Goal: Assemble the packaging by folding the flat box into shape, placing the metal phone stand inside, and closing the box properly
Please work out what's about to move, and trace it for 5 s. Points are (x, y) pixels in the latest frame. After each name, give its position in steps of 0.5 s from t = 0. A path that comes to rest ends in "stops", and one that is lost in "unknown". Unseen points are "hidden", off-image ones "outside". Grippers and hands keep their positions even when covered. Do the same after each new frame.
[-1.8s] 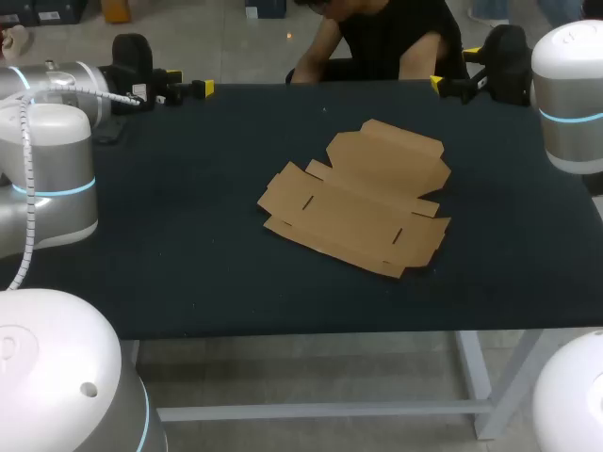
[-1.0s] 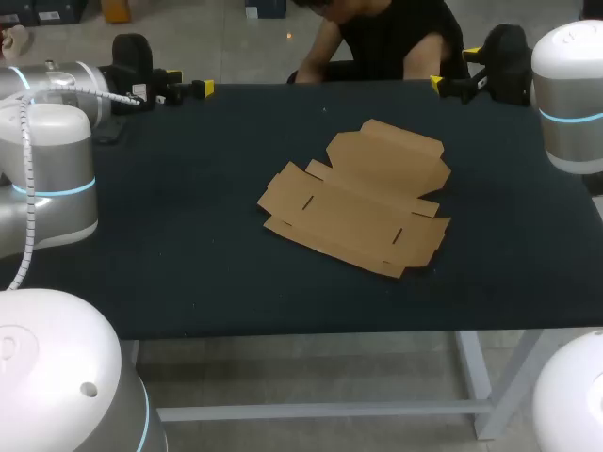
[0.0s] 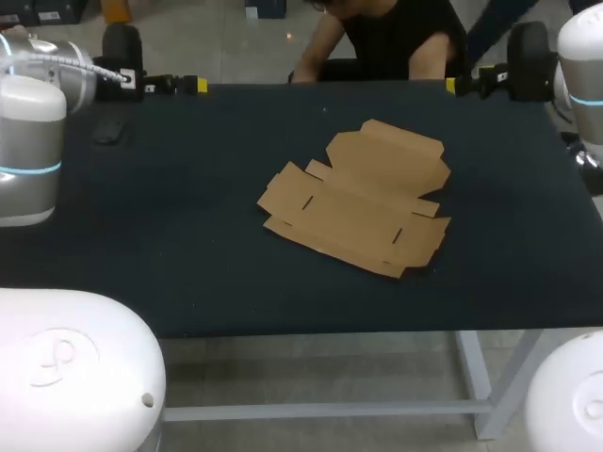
robot's left gripper: (183, 87) (179, 98) (178, 107) (180, 105) (180, 119) (181, 126) (182, 131) (191, 145) (219, 148) (246, 160) (257, 171)
robot's right gripper: (471, 79) (480, 99) (488, 106) (488, 108) (482, 127) (483, 151) (483, 162) (485, 165) (482, 165) (477, 166) (480, 173)

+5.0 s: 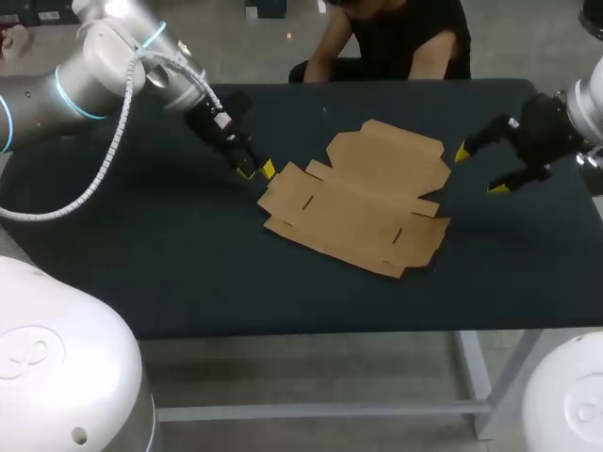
brown cardboard box blank: (359, 200) (359, 200) (360, 200) (354, 196) (336, 191) (313, 188) (308, 187) (308, 188) (307, 189) (307, 196) (307, 204)
robot's left gripper: (257, 171) (264, 178) (269, 183) (271, 179) (240, 177) (216, 194) (216, 188) (224, 183) (222, 187) (219, 200) (215, 214)
robot's right gripper: (480, 173) (478, 180) (471, 185) (464, 184) (460, 186) (458, 186) (455, 189) (453, 188) (453, 189) (455, 192) (455, 193)

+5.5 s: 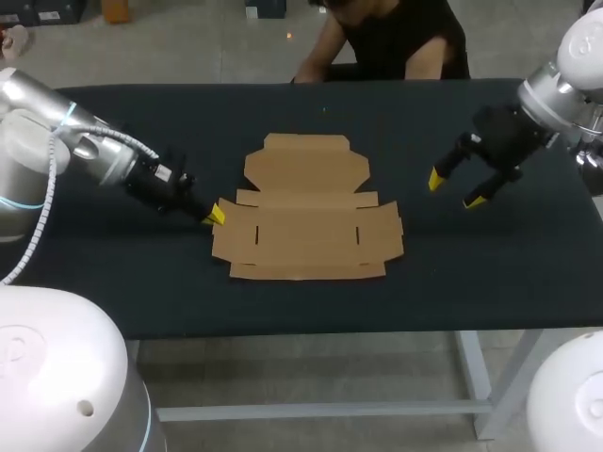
robot's left gripper: (216, 218) (213, 222) (212, 217) (192, 181) (180, 167) (181, 166) (183, 164) (183, 164) (196, 165) (200, 179) (205, 186)
robot's right gripper: (455, 193) (452, 194) (453, 195) (451, 189) (445, 176) (434, 170) (430, 169) (430, 169) (422, 179) (406, 184) (397, 189)

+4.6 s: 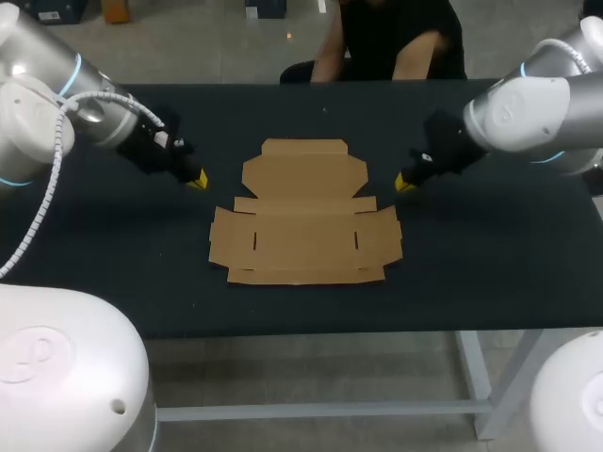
robot's left gripper: (200, 181) (205, 188) (211, 187) (213, 195) (221, 197) (224, 199) (227, 205) (227, 206) (228, 206) (231, 203) (234, 201)
robot's right gripper: (404, 185) (397, 189) (397, 194) (389, 197) (386, 199) (382, 200) (380, 200) (378, 201) (377, 201) stops

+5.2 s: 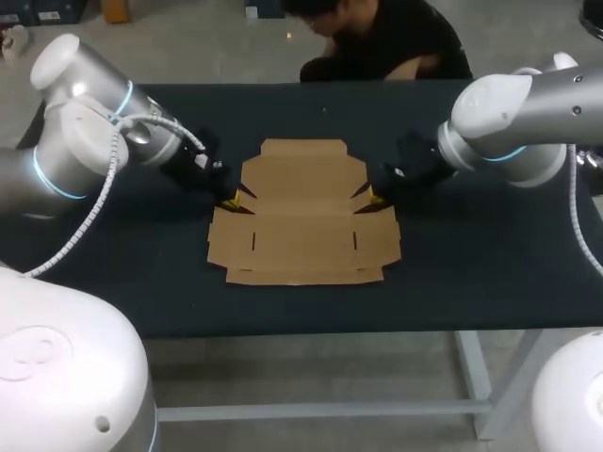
robot's left gripper: (235, 200) (240, 199) (245, 198) (250, 200) (254, 201) (257, 201) (259, 202) (261, 204) stops
robot's right gripper: (372, 199) (369, 197) (366, 196) (364, 196) (362, 197) (359, 199) (356, 197) (354, 197) (353, 198) (351, 201) (347, 205)

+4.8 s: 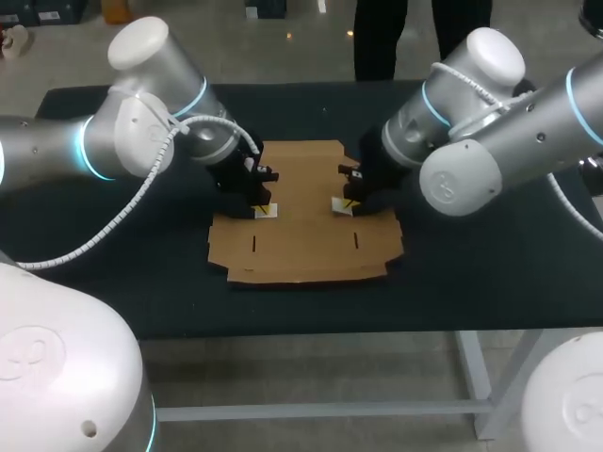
robot's left gripper: (265, 207) (265, 207) (264, 205) (251, 188) (239, 181) (226, 177) (212, 194) (201, 225) (196, 249) (198, 264) (200, 280)
robot's right gripper: (350, 203) (346, 206) (346, 202) (366, 187) (381, 177) (399, 174) (408, 193) (424, 219) (426, 238) (424, 254) (415, 266)

